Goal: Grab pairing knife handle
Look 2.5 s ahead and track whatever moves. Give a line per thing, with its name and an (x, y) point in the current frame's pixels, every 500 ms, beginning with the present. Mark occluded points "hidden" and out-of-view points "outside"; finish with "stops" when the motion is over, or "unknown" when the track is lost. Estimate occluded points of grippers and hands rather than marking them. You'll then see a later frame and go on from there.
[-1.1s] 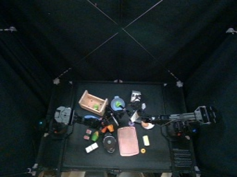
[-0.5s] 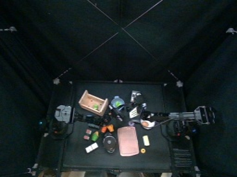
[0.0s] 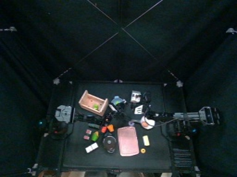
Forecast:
paring knife: (122, 102) (123, 98) stops

